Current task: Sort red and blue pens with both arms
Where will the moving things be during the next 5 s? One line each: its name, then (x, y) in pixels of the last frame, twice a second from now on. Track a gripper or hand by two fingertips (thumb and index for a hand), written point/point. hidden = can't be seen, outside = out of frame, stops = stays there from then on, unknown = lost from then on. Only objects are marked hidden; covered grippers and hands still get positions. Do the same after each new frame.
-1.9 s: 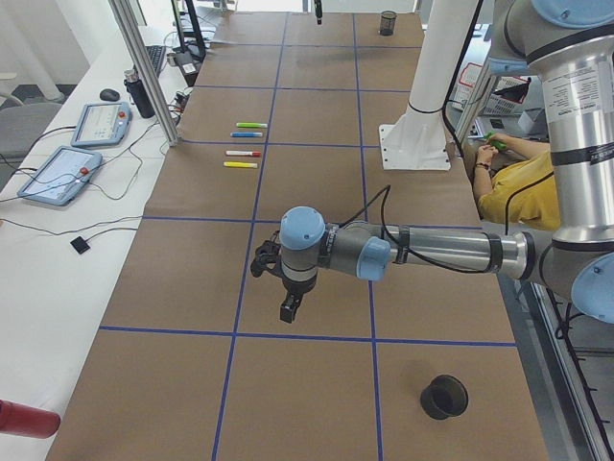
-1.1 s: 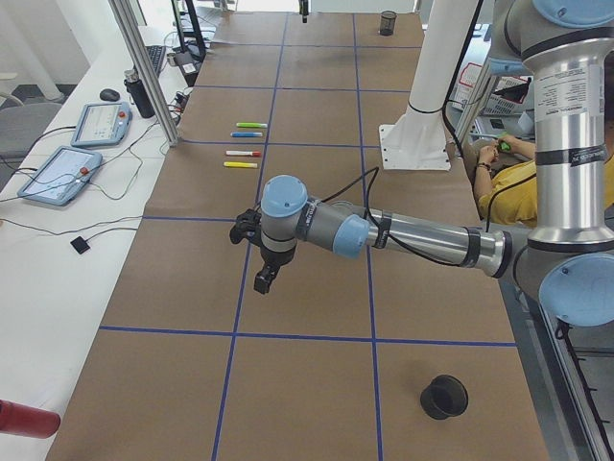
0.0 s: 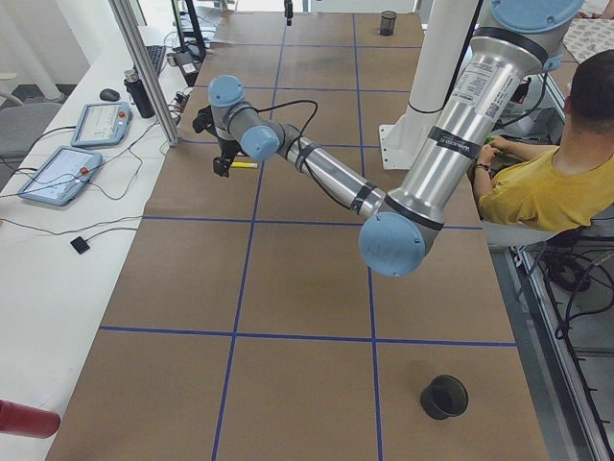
robot's left gripper: (226, 177)/(243, 157) (237, 147)/(251, 129) (245, 142)/(252, 125) (252, 150)/(259, 137) (254, 156)/(258, 146) (253, 159)/(256, 152) stops

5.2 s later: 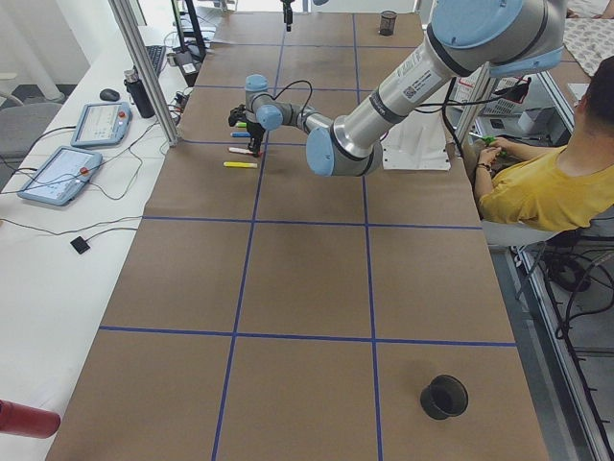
red and white pen: (245, 151) (245, 151) (246, 139) (247, 126) (248, 119) (244, 142) (237, 184) (275, 246) (335, 318) (385, 344) (432, 352)
robot's left gripper: (256, 157)/(257, 154) (256, 157)/(257, 154) (256, 154)/(257, 151) (256, 135)/(257, 132) (260, 127)/(262, 125) (254, 136)/(257, 134) (246, 187)/(250, 183) (284, 257)/(286, 250) (362, 320)/(360, 312) (422, 334)/(417, 328) (455, 333)/(449, 329)

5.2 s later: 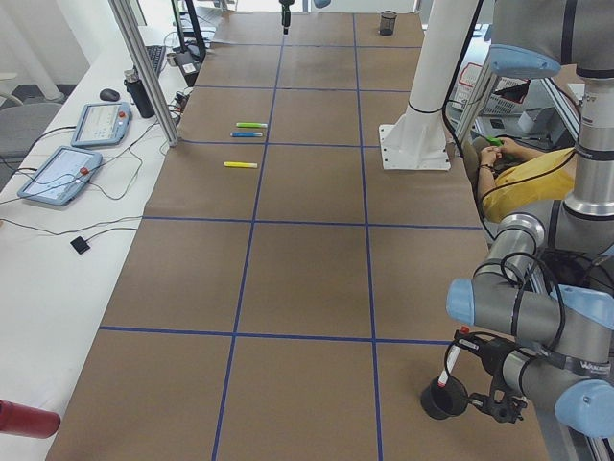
red and white pen: (454, 356) (458, 375) (458, 387) (452, 389) (445, 390) stops
hand on the left: (501, 152)/(496, 146) (498, 151)/(492, 145) (497, 151)/(490, 145) (499, 151)/(493, 146) (501, 151)/(497, 146) (499, 149)/(497, 142) (513, 141)/(511, 133) (532, 133)/(528, 121) (535, 133)/(531, 121) (531, 134)/(528, 123) (515, 139)/(510, 129)
robot's left gripper: (462, 337)/(457, 335) (470, 354)/(463, 352) (475, 358)/(462, 356) (483, 373)/(447, 366) (471, 390)/(432, 373) (424, 388)/(391, 350) (338, 352)/(331, 310) (290, 314)/(298, 278) (281, 308)/(292, 274) (283, 315)/(294, 280) (285, 318)/(295, 283)
robot's right gripper: (286, 40)/(284, 33) (285, 41)/(283, 33) (285, 41)/(283, 33) (285, 42)/(283, 34) (285, 43)/(282, 34) (285, 44)/(283, 35) (285, 45)/(284, 36) (282, 51)/(282, 43) (279, 70)/(281, 63) (265, 94)/(270, 85) (251, 116)/(257, 104)

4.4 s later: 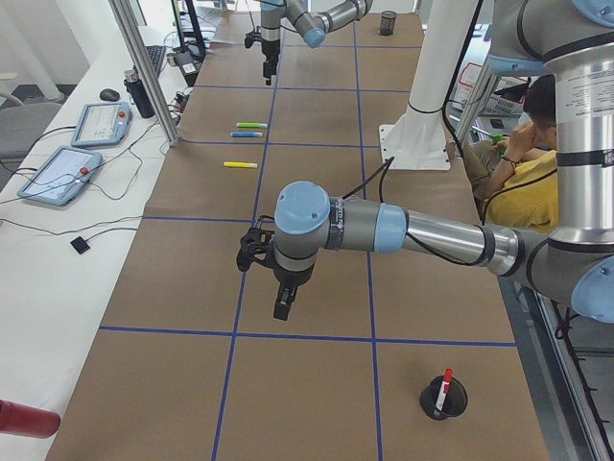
blue pen: (247, 134) (247, 134) (247, 134) (247, 134) (247, 134) (247, 134) (247, 134) (247, 134) (247, 134) (248, 126) (251, 106)
green-handled tool: (496, 137) (499, 140) stops
hand on the left: (534, 134)/(531, 122) (518, 138)/(513, 128) (501, 143)/(496, 134) (484, 148)/(478, 140) stops
robot's left gripper: (283, 314)/(294, 279) (285, 317)/(295, 282) (286, 322)/(296, 287) (286, 326)/(296, 290) (286, 326)/(296, 290) (287, 327)/(296, 291) stops
robot's right gripper: (268, 90)/(274, 81) (252, 113)/(258, 101) (250, 131)/(256, 118) (252, 137)/(256, 129) (256, 138)/(257, 133) (258, 140)/(260, 134) (260, 142)/(261, 137) (261, 142)/(262, 137) (261, 142)/(262, 138) (259, 139)/(260, 137) (257, 127)/(258, 125)

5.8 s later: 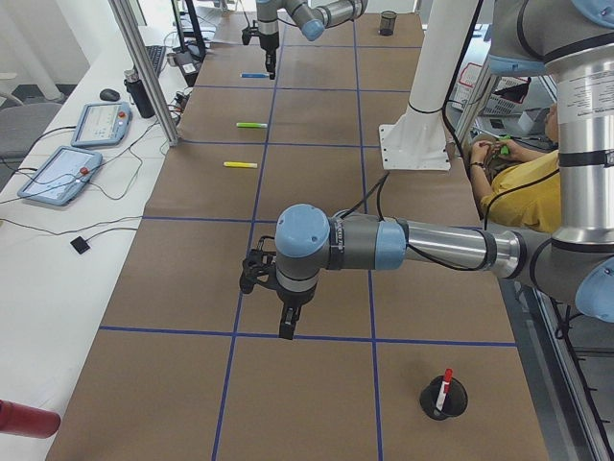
blue pen: (256, 75) (266, 48) (274, 22) hidden hidden hidden hidden hidden (376, 2) (382, 2) (390, 2)
robot's left gripper: (288, 332)/(297, 296) (289, 332)/(298, 297) (289, 333)/(298, 297) (289, 333)/(299, 297) (286, 330)/(297, 295) (285, 328)/(296, 293) (283, 326)/(295, 292) (281, 325)/(294, 291) (281, 325)/(294, 291) stops
robot's right gripper: (273, 83)/(274, 81) (281, 57)/(281, 55) (290, 29)/(289, 27) (314, 10)/(313, 8) (344, 3)/(345, 2) (365, 8)/(367, 8) (373, 7)/(375, 8) (375, 0)/(377, 3) (375, 4)/(377, 7) (377, 7)/(379, 9) (386, 8)/(388, 10)

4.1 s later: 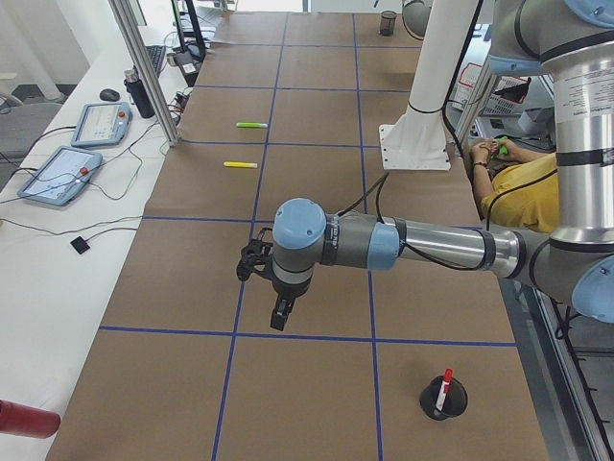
blue pen: (376, 2) (384, 2) (391, 2) (390, 9) (389, 16) (389, 19) stops
robot's right gripper: (376, 5)/(377, 8) (379, 6)/(381, 9) (389, 10)/(391, 12) (393, 15)/(396, 17) (392, 19)/(394, 21) (391, 20)/(394, 21) (389, 16)/(395, 22) (387, 10)/(399, 19) (383, 1)/(395, 8) outside outside

